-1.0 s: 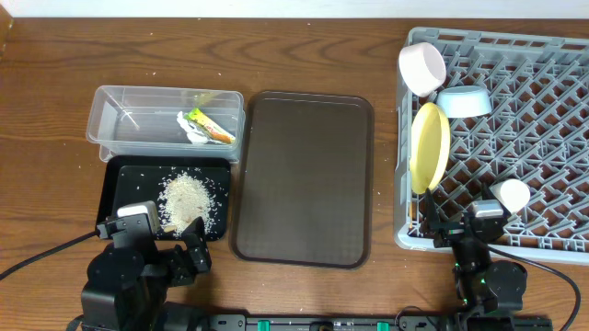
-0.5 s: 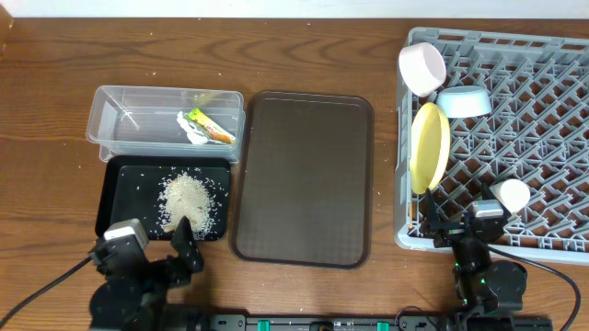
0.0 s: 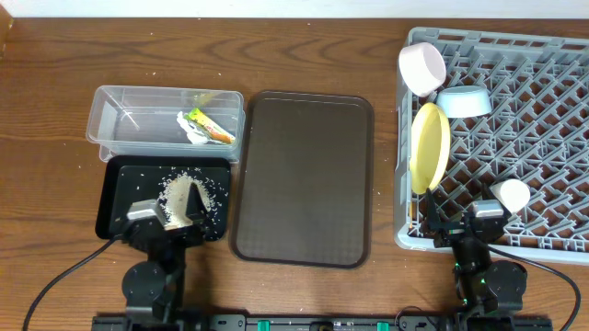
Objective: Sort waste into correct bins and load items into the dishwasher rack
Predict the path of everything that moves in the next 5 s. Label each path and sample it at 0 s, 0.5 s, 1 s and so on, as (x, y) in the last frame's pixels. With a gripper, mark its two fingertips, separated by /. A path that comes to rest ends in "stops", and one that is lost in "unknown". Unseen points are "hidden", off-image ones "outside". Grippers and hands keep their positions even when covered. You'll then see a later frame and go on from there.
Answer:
robot's left gripper: (146, 193)/(194, 185) (164, 189)/(210, 187) stops

